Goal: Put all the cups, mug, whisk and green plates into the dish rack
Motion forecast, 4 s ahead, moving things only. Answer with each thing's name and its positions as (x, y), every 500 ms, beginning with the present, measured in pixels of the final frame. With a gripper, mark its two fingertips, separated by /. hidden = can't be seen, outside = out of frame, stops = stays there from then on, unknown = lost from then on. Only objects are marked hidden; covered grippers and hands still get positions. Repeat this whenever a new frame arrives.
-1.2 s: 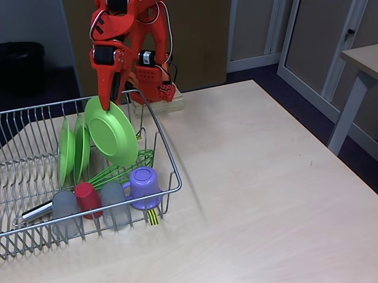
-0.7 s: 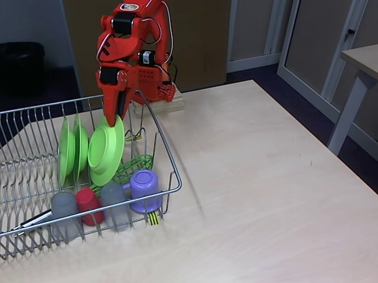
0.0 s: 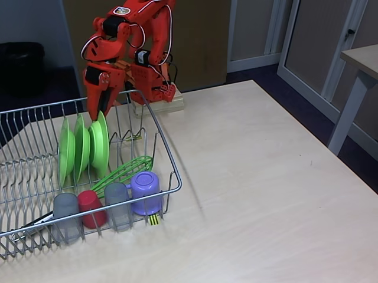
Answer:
gripper: (100, 122)/(100, 122) (117, 114)/(109, 114) (161, 108)/(160, 107) (199, 120)/(199, 120) (195, 127)/(195, 127) (192, 122)/(192, 122) (197, 118)/(197, 118) stops

